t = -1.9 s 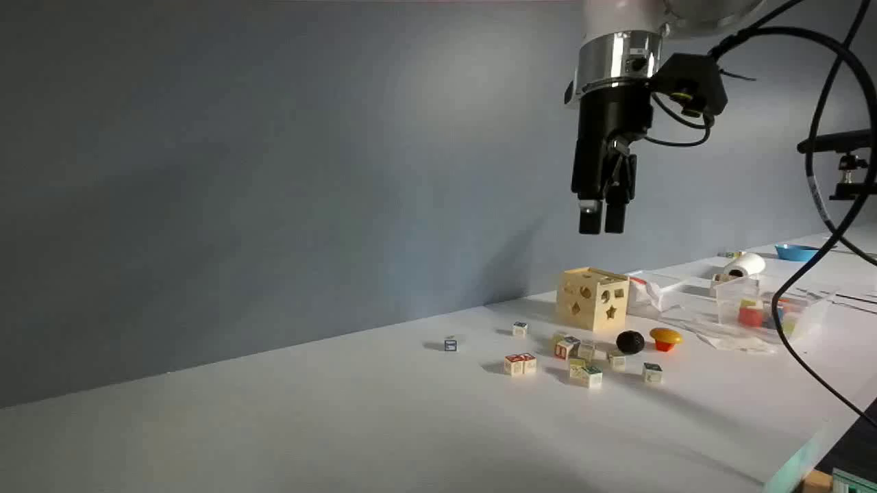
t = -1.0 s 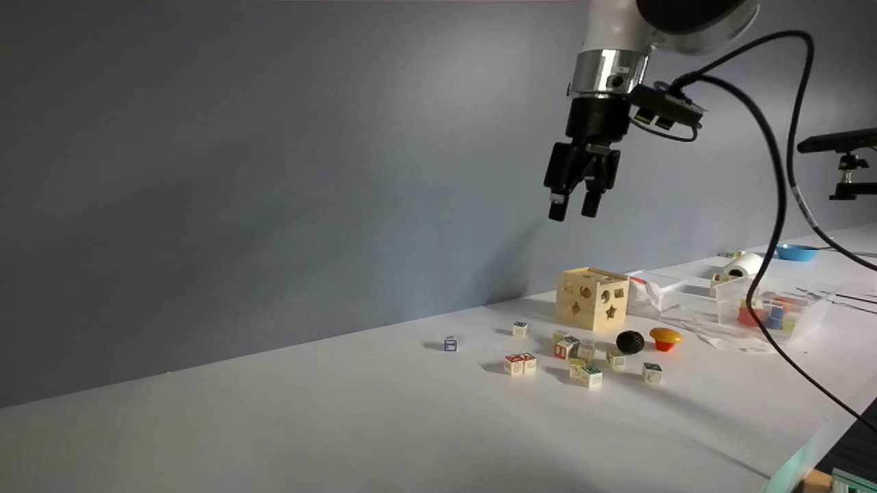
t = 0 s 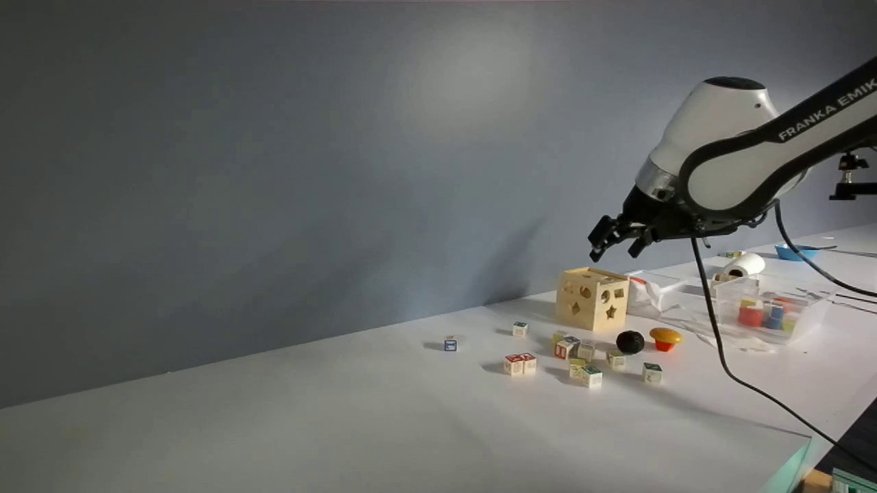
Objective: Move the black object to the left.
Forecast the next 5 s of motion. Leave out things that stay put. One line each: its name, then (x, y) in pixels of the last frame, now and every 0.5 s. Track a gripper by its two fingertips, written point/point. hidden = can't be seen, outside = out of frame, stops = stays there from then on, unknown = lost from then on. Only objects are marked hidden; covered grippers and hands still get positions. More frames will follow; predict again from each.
gripper: (630, 254)/(594, 258) (621, 249)/(587, 254) (624, 267)/(593, 273) (654, 302)/(625, 307) (657, 311)/(627, 316) (653, 325)/(624, 329) (654, 331)/(626, 336) (654, 339)/(627, 345) (642, 342)/(627, 346) (630, 336)/(622, 338) (627, 322)/(619, 325)

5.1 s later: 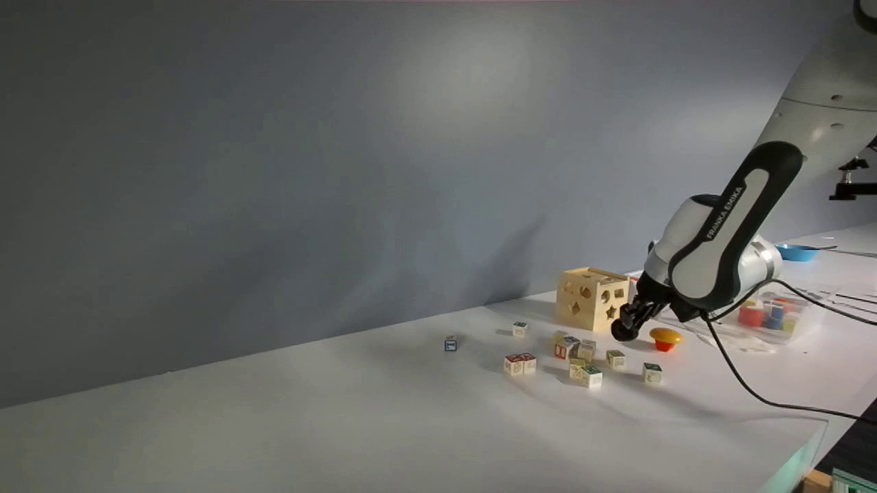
black rounded object: (625, 329) (654, 354) (690, 325) (691, 315) (671, 331) (650, 357) (636, 370) (637, 377) (640, 384) (640, 388) (640, 392)
gripper: (632, 328)/(624, 331) (660, 351)/(653, 356) (701, 318)/(693, 323) (708, 296)/(698, 296) (681, 342)/(668, 340) (661, 365)/(646, 360) (648, 366)/(632, 359) (653, 373)/(637, 367) (663, 385)/(639, 377) (687, 388)/(637, 376) (671, 356)/(625, 347)

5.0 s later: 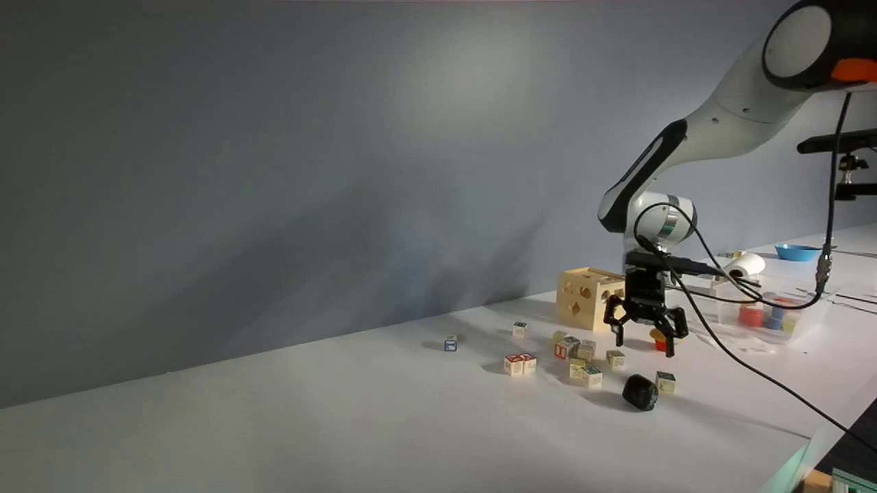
gripper: (671, 356)/(625, 347) (653, 345)/(615, 339) (640, 359)/(628, 357) (633, 365)/(632, 365) (634, 382)/(634, 382) (640, 381)/(639, 381) (646, 390)/(646, 390) (651, 383)/(651, 383) (655, 371)/(655, 371) (660, 365)/(660, 365) (652, 357)/(652, 357)

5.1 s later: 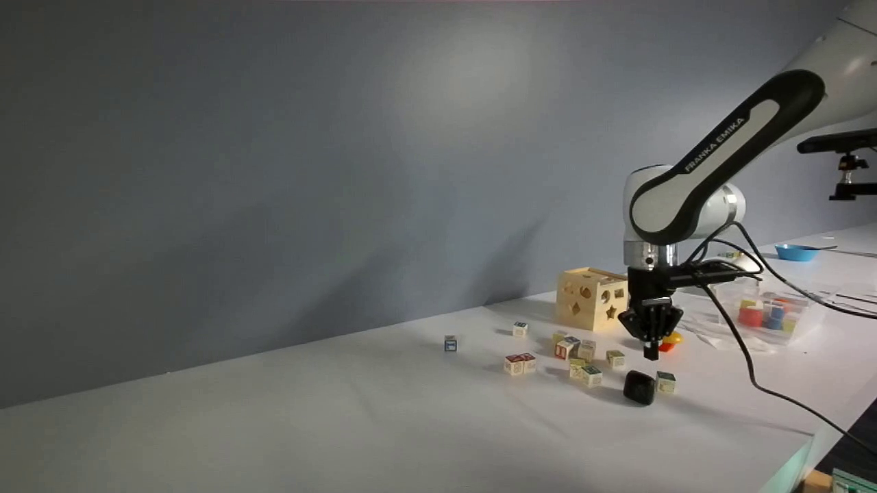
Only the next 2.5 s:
gripper: (651, 357)/(651, 357) (649, 362)/(649, 363) (648, 374)/(648, 374) (644, 378)/(644, 378) (641, 359)/(640, 359) (666, 325)/(654, 327)

